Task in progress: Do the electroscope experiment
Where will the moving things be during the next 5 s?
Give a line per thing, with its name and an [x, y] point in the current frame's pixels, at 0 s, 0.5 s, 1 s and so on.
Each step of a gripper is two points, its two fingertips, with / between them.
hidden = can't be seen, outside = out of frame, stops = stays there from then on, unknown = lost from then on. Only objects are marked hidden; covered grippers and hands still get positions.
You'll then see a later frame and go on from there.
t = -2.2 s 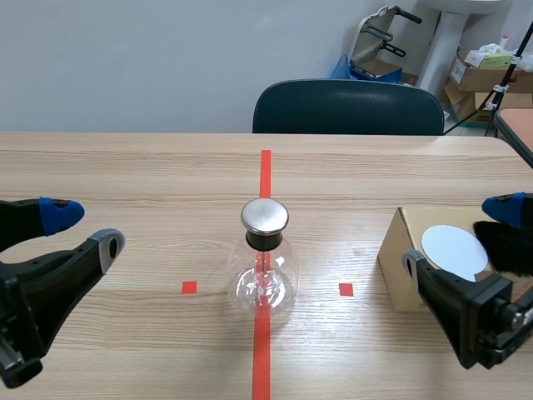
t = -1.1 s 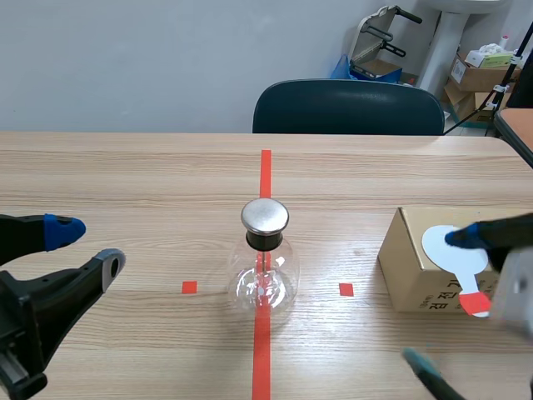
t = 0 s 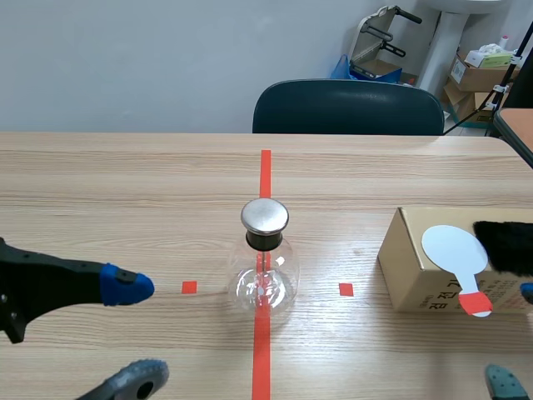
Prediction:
robot's left gripper: [151, 290]/[161, 351] [160, 329]/outside [160, 331]/outside stops
robot's right gripper: [494, 378]/outside [466, 346]/[503, 284] [461, 333]/[498, 271] [459, 334]/[495, 271] [468, 316]/[481, 294] [474, 304]/[475, 303] [474, 297]/[475, 296] [474, 297]/[475, 296] [474, 297]/[475, 296] [472, 298]/[473, 297] [469, 298]/[469, 297]

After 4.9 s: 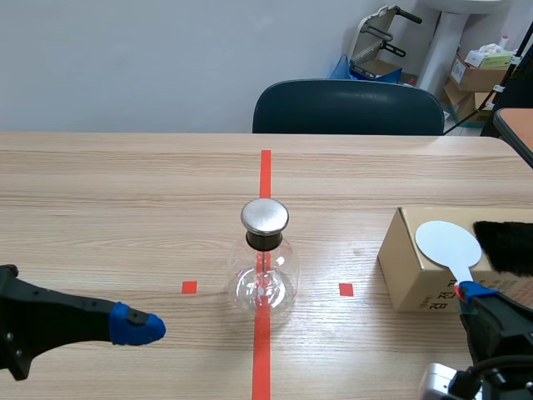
white paddle with red-taped handle: [452, 256] [452, 256] [454, 247] [449, 225] [411, 181] [379, 181] [361, 196] [364, 195] stops
robot's left gripper: [160, 333]/outside [160, 333]/outside [160, 333]/outside [158, 320]/[167, 389] [164, 312]/[164, 312] [186, 293]/[186, 293] [196, 282]/[196, 282] [199, 284]/[199, 284] [215, 294]/[215, 294] stops
robot's right gripper: [468, 298]/[469, 297] [469, 298]/[469, 297] [469, 298]/[470, 297] [478, 255]/[479, 254] [417, 214]/[418, 213] [384, 229]/[385, 228] [366, 237]/[366, 236] [369, 236]/[369, 235] stops

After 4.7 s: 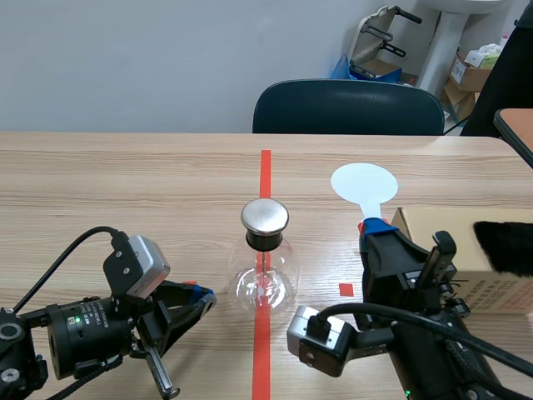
white paddle with red-taped handle: [366, 194] [366, 194] [366, 194] [366, 194] [366, 194] [366, 194] [366, 194] [301, 212] [265, 223] [277, 217] [362, 190]
robot's right gripper: [371, 235]/[371, 234] [371, 235]/[371, 234] [371, 235]/[371, 234] [371, 235]/[371, 234] [371, 235]/[371, 234] [371, 235]/[371, 234] [371, 235]/[371, 234] [318, 250]/[318, 249] [286, 263]/[286, 262] [296, 257]/[296, 256] [366, 232]/[367, 231]

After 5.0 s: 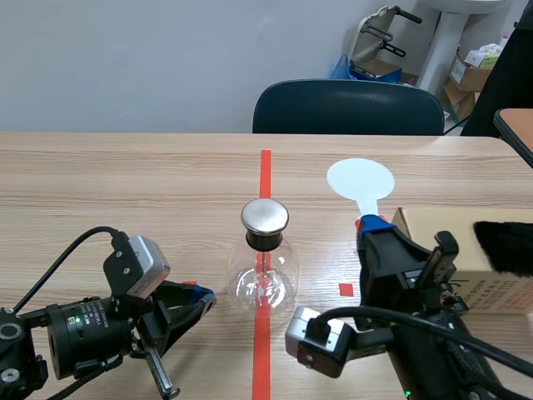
white paddle with red-taped handle: [362, 190] [338, 196] [308, 205] [271, 220] [296, 211] [362, 192] [419, 188] stops
robot's right gripper: [366, 232]/[367, 231] [386, 229]/[386, 228] [319, 246]/[320, 245] [288, 262]/[289, 261] [301, 255]/[301, 254] [379, 230]/[379, 229] [416, 228]/[417, 227] stops

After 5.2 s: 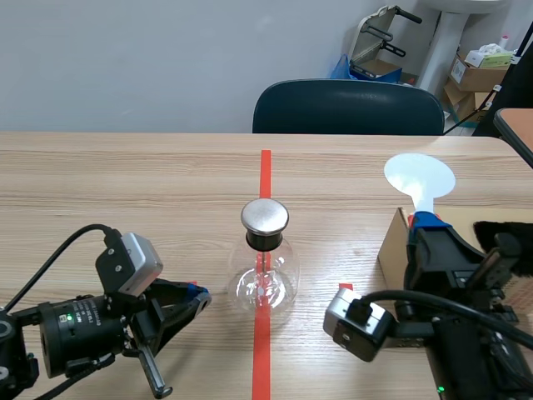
white paddle with red-taped handle: [421, 187] [479, 208] [503, 234] [527, 259] [531, 272] [523, 280] [509, 283] [528, 279] [513, 287] [525, 276] [531, 272]
robot's left gripper: [210, 293]/[210, 293] [182, 305]/[193, 336] [169, 299]/[183, 366] [159, 295]/[174, 365] [165, 292]/[180, 365] stops
robot's right gripper: [421, 229]/[421, 228] [494, 249]/[495, 248] outside outside outside outside outside [528, 350]/[529, 349] outside outside outside

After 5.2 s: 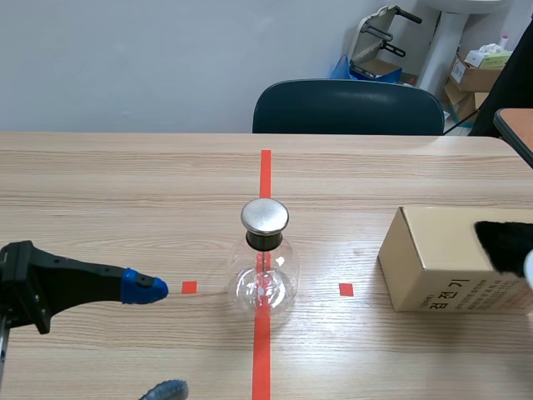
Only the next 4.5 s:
white paddle with red-taped handle: [531, 273] hidden hidden [505, 295] [501, 297] [517, 289] [530, 288] [520, 294] hidden hidden
robot's right gripper: outside outside outside outside outside outside [529, 357]/[530, 356] [531, 356]/outside [531, 355]/outside outside

